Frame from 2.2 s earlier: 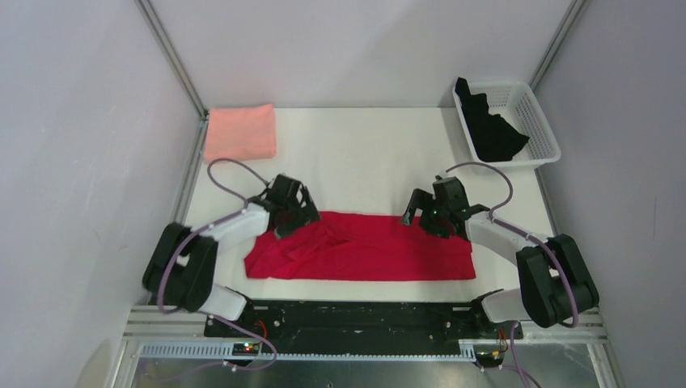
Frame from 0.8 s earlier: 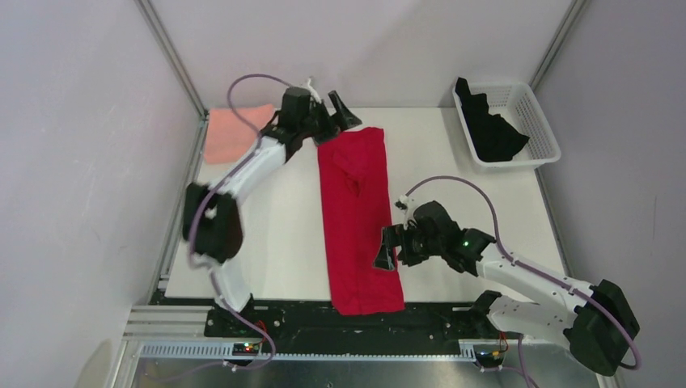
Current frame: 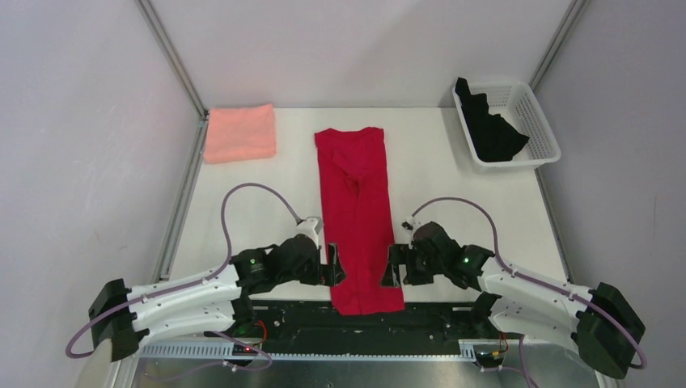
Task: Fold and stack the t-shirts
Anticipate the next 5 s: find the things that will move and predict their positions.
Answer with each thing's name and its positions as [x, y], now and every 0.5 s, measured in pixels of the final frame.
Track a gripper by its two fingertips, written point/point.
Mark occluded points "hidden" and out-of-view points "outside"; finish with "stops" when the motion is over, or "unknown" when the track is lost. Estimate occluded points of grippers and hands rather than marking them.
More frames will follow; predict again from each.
red t-shirt: [358, 221] [358, 221] [354, 209] [350, 204] [350, 204] [350, 204] [352, 209] [353, 203] [353, 185] [353, 179] [353, 178]
robot's left gripper: [318, 271]/[345, 274] [305, 268]/[333, 268] [296, 270]/[323, 268] [301, 274]/[324, 272] [318, 286]/[326, 286] [323, 286]/[323, 286] [323, 291]/[323, 291] [329, 267]/[329, 267] [327, 208]/[327, 208] [326, 186]/[326, 186] [311, 179]/[335, 172]
robot's right gripper: [380, 283]/[402, 281] [344, 226]/[372, 222] [332, 208]/[360, 205] [337, 211]/[366, 210] [372, 260]/[398, 262] [379, 280]/[392, 281] [386, 294]/[386, 294] [386, 269]/[386, 269] [380, 210]/[380, 210] [383, 190]/[383, 190] [377, 172]/[398, 181]

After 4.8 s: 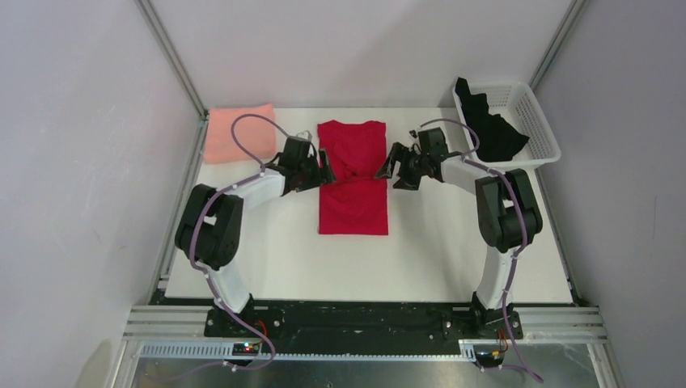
red t-shirt: [353, 178] [353, 178] [353, 178] [353, 179] [356, 190] [361, 209] [364, 207] [364, 193] [364, 189] stops
robot's left gripper: [315, 184]/[335, 179] [306, 216]/[330, 208] [318, 232]/[328, 228] [323, 232]/[324, 232] [327, 230]/[327, 230] [324, 268]/[324, 268] [326, 253]/[326, 253] [325, 195]/[325, 195] [333, 160]/[333, 160] [341, 154]/[341, 154] [326, 154]/[349, 150]
robot's right gripper: [376, 177]/[393, 185] [374, 206]/[397, 211] [380, 231]/[394, 236] [381, 231]/[389, 235] [382, 234]/[382, 234] [387, 279]/[387, 279] [390, 263]/[390, 263] [398, 206]/[398, 206] [402, 176]/[402, 176] [402, 172]/[402, 172] [397, 159]/[414, 171]

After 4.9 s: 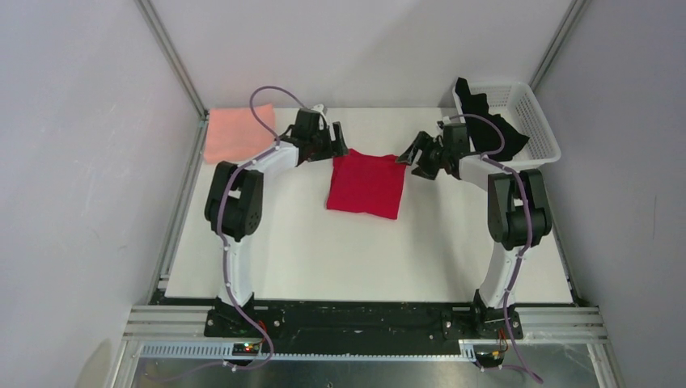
red t-shirt: [367, 184] [367, 184] [363, 189] [361, 192] [361, 192] [362, 194] [335, 181] [299, 145] [279, 127] [270, 120] [257, 120]
robot's left gripper: [327, 156]/[348, 152] [339, 176]/[360, 173] [340, 204]/[361, 200] [325, 204]/[350, 201] [316, 192]/[341, 186] [344, 192]/[344, 192] [318, 174]/[318, 174] [285, 128]/[285, 128] [270, 111]/[270, 111] [269, 103]/[269, 103] [249, 102]/[249, 102]
robot's right gripper: [397, 161]/[411, 171] [380, 158]/[398, 168] [374, 166]/[390, 178] [387, 163]/[406, 170] [409, 188]/[432, 195] [429, 197]/[455, 206] [432, 202]/[458, 210] stops

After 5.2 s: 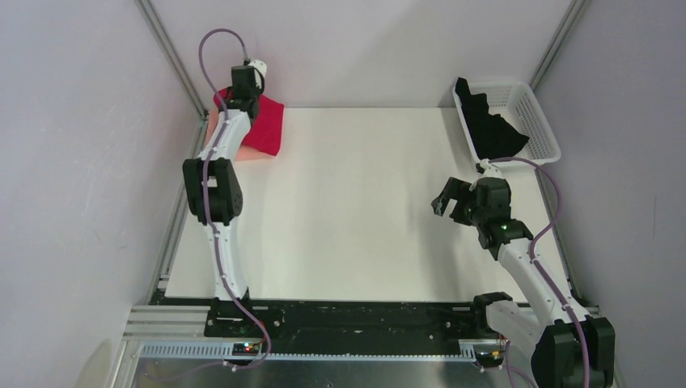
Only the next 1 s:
robot's left gripper: [240, 104]/[240, 104] [211, 113]/[238, 115] [258, 152]/[287, 146]

